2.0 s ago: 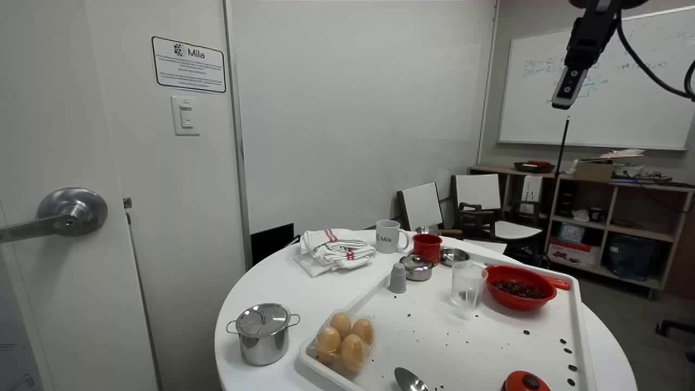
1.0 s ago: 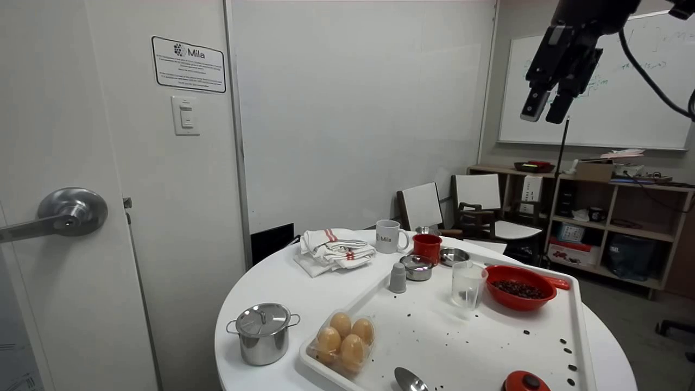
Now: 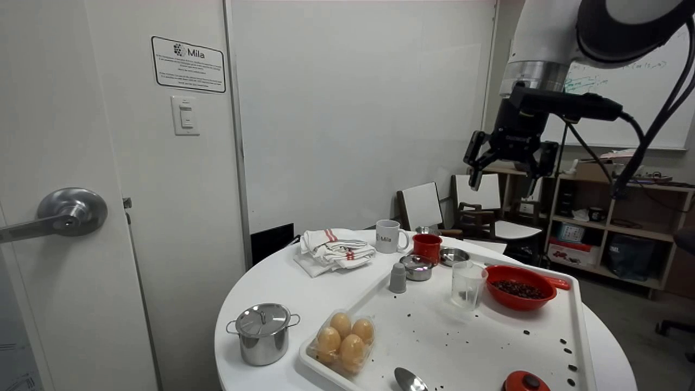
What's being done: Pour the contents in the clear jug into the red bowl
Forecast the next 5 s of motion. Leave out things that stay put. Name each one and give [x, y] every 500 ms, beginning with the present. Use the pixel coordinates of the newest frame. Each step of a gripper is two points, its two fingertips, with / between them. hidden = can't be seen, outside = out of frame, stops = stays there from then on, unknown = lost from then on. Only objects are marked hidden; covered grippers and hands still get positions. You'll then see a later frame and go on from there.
clear plastic jug: [468, 285] [468, 285] [468, 285] [468, 285] [468, 285] [468, 285] [468, 285] [466, 284] [474, 273] [486, 257] [497, 247]
gripper: [519, 197]/[474, 191] [519, 214]/[472, 208] [518, 230]/[472, 229] [511, 252]/[466, 252] [501, 268]/[458, 267] [495, 277]/[453, 275] [489, 285]/[449, 283] [475, 293]/[457, 291] [470, 286]/[458, 285] [486, 262]/[474, 261] [518, 246]/[504, 243]

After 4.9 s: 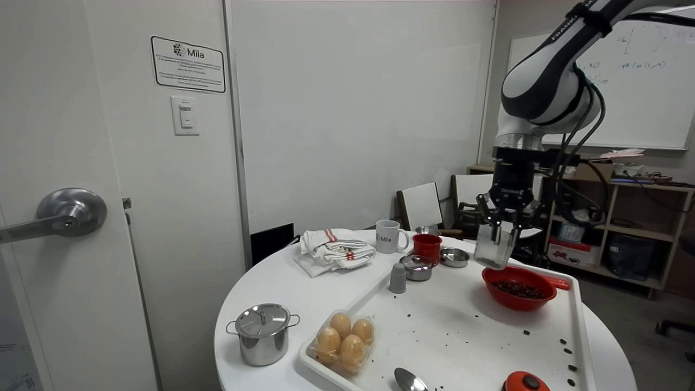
clear plastic jug: [495, 245] [503, 251] [511, 257] [512, 248] [517, 242] [523, 243] [524, 239] [521, 228] [518, 216] [521, 210] [522, 200]
gripper: [510, 248]/[497, 246] [522, 246]/[509, 243] [530, 255]/[516, 253] [520, 238]/[507, 236] [535, 222]/[520, 219] [537, 225]/[523, 223] [537, 212]/[523, 212] [533, 193]/[519, 193] [533, 186]/[519, 185] [534, 186]/[520, 186] [532, 171]/[519, 172]

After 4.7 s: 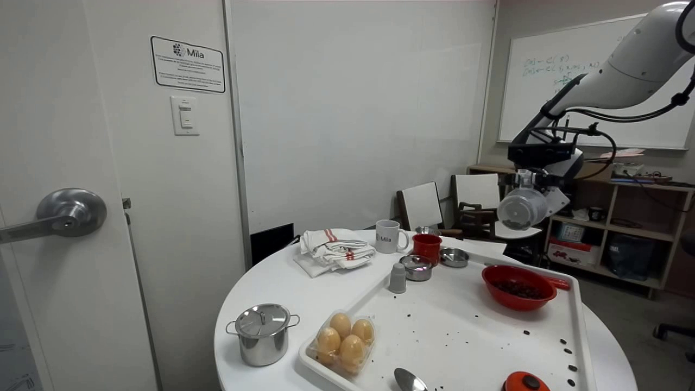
clear plastic jug: [522, 209] [521, 196] [520, 185] [519, 179] [515, 184] [502, 211] [487, 230] [461, 262] [452, 267] [438, 255] [440, 251]
gripper: [536, 182]/[522, 182] [531, 167]/[519, 168] [528, 161]/[516, 163] [528, 152]/[515, 155] [523, 159]/[511, 162] [509, 184]/[497, 186] [498, 204]/[484, 204] [474, 246]/[460, 243] [464, 267]/[452, 264] [447, 264]/[437, 260] [446, 263]/[437, 258]

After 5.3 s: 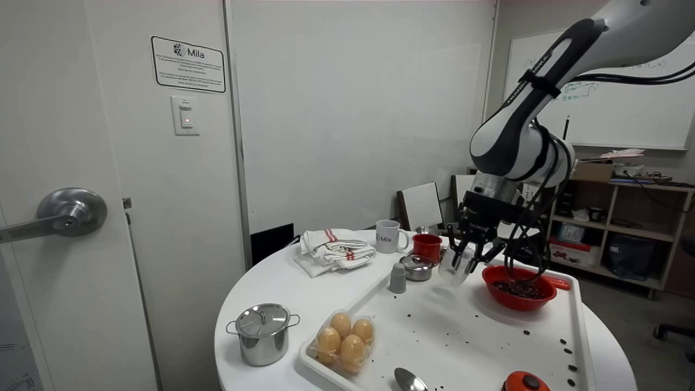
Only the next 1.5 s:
clear plastic jug: [456, 265] [452, 278] [456, 286] [477, 293]
gripper: [466, 274]/[455, 270] [487, 280]/[465, 274] [500, 282]/[460, 271] [500, 282]/[460, 271]

